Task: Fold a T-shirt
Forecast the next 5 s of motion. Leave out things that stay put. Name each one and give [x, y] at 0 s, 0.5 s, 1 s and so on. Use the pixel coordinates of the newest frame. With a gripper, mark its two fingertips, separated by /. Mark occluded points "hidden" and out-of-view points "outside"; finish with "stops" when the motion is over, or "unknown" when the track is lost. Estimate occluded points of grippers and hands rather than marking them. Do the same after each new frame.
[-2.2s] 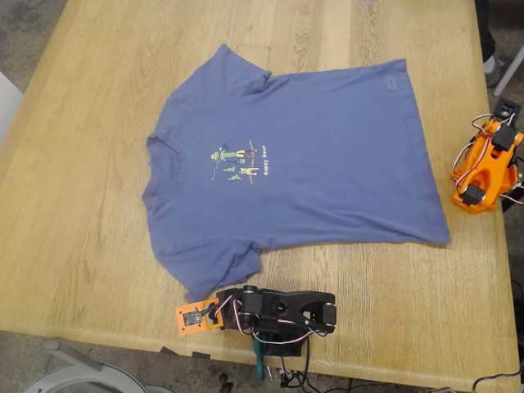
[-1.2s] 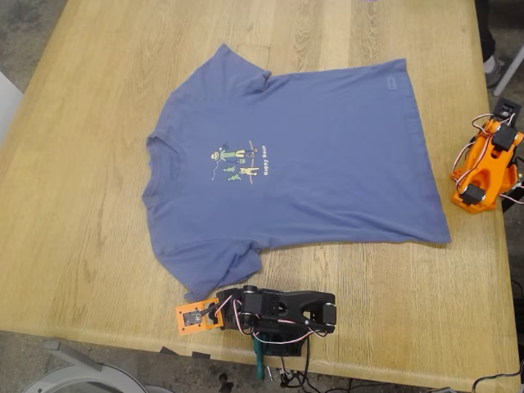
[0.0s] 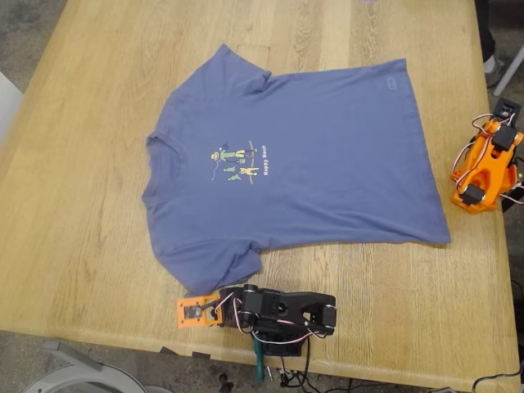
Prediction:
left gripper: [204, 309]/[205, 304] [196, 307]/[198, 300] [187, 299]/[192, 286] [185, 299]/[193, 275] [185, 311]/[196, 272] [189, 286]/[210, 254] [192, 256]/[215, 233] [187, 242]/[207, 222] [168, 233]/[187, 214] [151, 227]/[170, 207] [143, 223]/[161, 205]
right gripper: [477, 134]/[481, 133] [477, 134]/[481, 133] [470, 137]/[480, 131] [467, 122]/[483, 116] [465, 86]/[492, 92] [442, 103]/[465, 88] [389, 143]/[395, 115] [344, 176]/[341, 148] [329, 192]/[325, 164] [327, 198]/[323, 171] [328, 197]/[325, 171]

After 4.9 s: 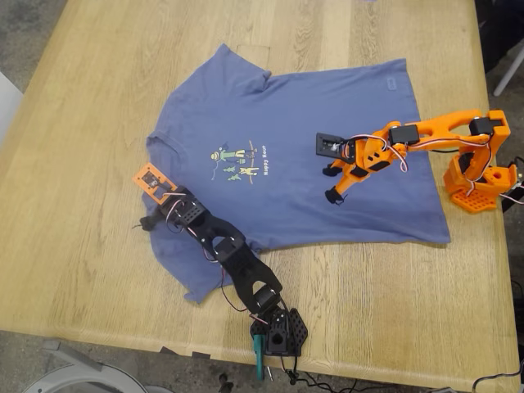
left gripper: [142, 223]/[161, 205] [144, 223]/[161, 205] [146, 223]/[162, 205] [147, 223]/[162, 205] [152, 217]/[161, 205] [154, 213]/[161, 205] [155, 211]/[161, 205] [156, 210]/[161, 205] [158, 210]/[163, 205] [168, 208]/[173, 203] [175, 207]/[180, 202]
right gripper: [327, 197]/[324, 171] [330, 196]/[328, 171] [333, 196]/[332, 171] [336, 195]/[336, 171] [337, 199]/[338, 176] [327, 198]/[330, 176] [316, 207]/[318, 185] [311, 207]/[314, 188] [305, 210]/[310, 190] [303, 213]/[310, 191] [304, 214]/[309, 195]

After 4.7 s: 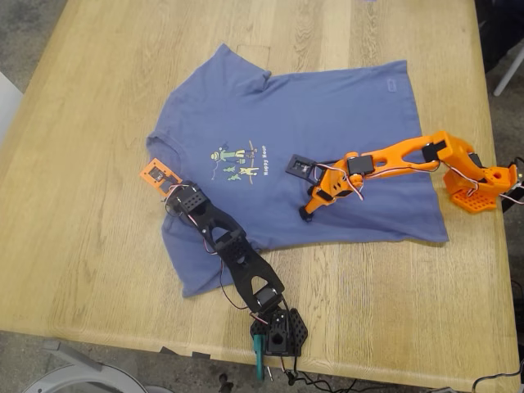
blue T-shirt: [291, 163] [292, 163] [294, 163] [297, 161] [301, 155] [301, 146] [309, 137] [322, 133] [331, 129] [337, 124] [341, 123]
left gripper: [169, 207]/[174, 202] [179, 206]/[184, 202] [189, 205]/[194, 201] [202, 196]/[206, 192] [223, 179]/[228, 176] [248, 159]/[254, 157] [275, 141]/[281, 140] [314, 134]/[320, 134] [346, 139]/[352, 140] [372, 151]/[377, 154] [381, 164]/[389, 168]
right gripper: [302, 215]/[309, 192] [305, 214]/[309, 197] [308, 212]/[308, 202] [311, 203]/[309, 197] [309, 183]/[307, 179] [300, 163]/[298, 159] [304, 138]/[302, 134] [311, 113]/[310, 108] [317, 101]/[317, 96] [329, 95]/[329, 90] [334, 94]/[334, 88]

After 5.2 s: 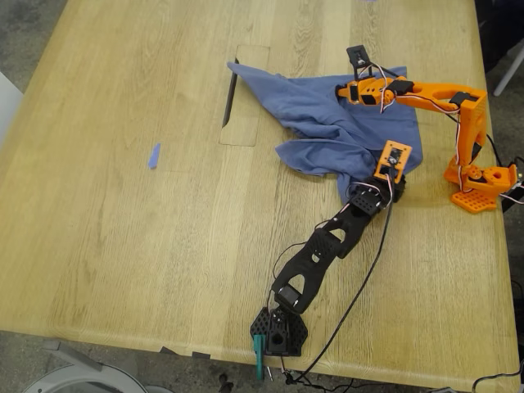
blue T-shirt: [342, 124] [342, 124] [342, 124] [342, 124] [342, 123] [341, 122] [340, 120] [337, 119] [332, 113] [335, 105] [338, 106]
left gripper: [382, 169]/[391, 173] [376, 168]/[401, 185] [363, 164]/[390, 184] [366, 157]/[388, 180] [367, 157]/[383, 174] [368, 159]/[378, 171] [364, 160]/[371, 167] [357, 155]/[363, 160] [340, 136]/[347, 141] [332, 111]/[340, 115] [324, 93]/[336, 98]
right gripper: [337, 94]/[337, 88] [338, 93]/[338, 88] [340, 94]/[340, 89] [341, 95]/[341, 89] [341, 95]/[341, 89] [341, 94]/[341, 89] [343, 92]/[343, 86] [345, 88]/[345, 82] [348, 77]/[349, 71] [356, 56]/[359, 49] [366, 38]/[371, 31]

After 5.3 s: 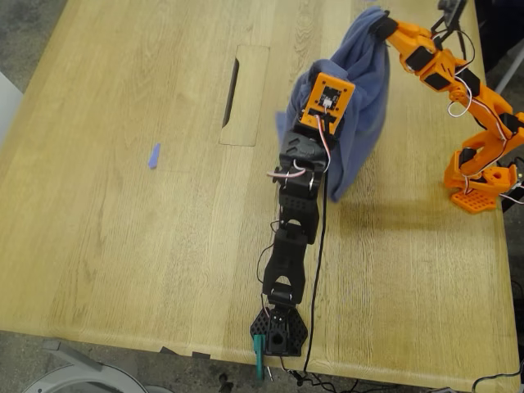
blue T-shirt: [340, 106] [349, 118] [362, 126] [371, 123] [384, 128] [405, 143] [421, 159] [416, 181] [398, 200] [379, 213] [360, 214]
left gripper: [320, 84]/[334, 88] [313, 79]/[345, 93] [309, 98]/[344, 115] [315, 102]/[351, 123] [323, 113]/[359, 136] [353, 135]/[385, 162] [385, 159]/[413, 191] [391, 182]/[414, 216] [365, 201]/[384, 226] [336, 209]/[352, 224] [302, 192]/[318, 197]
right gripper: [371, 29]/[377, 20] [409, 25]/[419, 14] [431, 29]/[446, 14] [438, 23]/[452, 7] [451, 30]/[464, 9] [469, 48]/[477, 23] [481, 68]/[484, 42] [471, 91]/[468, 68] [450, 114]/[445, 96] [419, 130]/[415, 116] [372, 131]/[372, 119]

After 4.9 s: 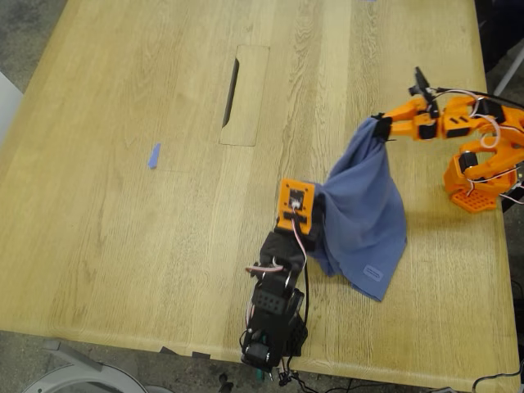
blue T-shirt: [362, 214] [351, 211] [341, 204] [324, 183] [309, 165] [303, 156] [304, 152] [308, 156] [315, 160] [322, 165] [326, 167]
left gripper: [305, 194]/[321, 199] [284, 183]/[298, 185] [263, 176]/[276, 175] [242, 160]/[255, 157] [228, 142]/[240, 139] [223, 134]/[234, 131] [224, 132]/[235, 129] [232, 138]/[244, 134] [251, 150]/[263, 148] [271, 163]/[284, 162] [287, 173]/[300, 174]
right gripper: [376, 131]/[376, 119] [348, 128]/[350, 116] [325, 120]/[329, 108] [306, 104]/[311, 92] [292, 90]/[298, 78] [290, 79]/[296, 67] [290, 71]/[296, 59] [303, 76]/[306, 66] [327, 83]/[327, 74] [352, 92]/[350, 83] [369, 104]/[367, 97]

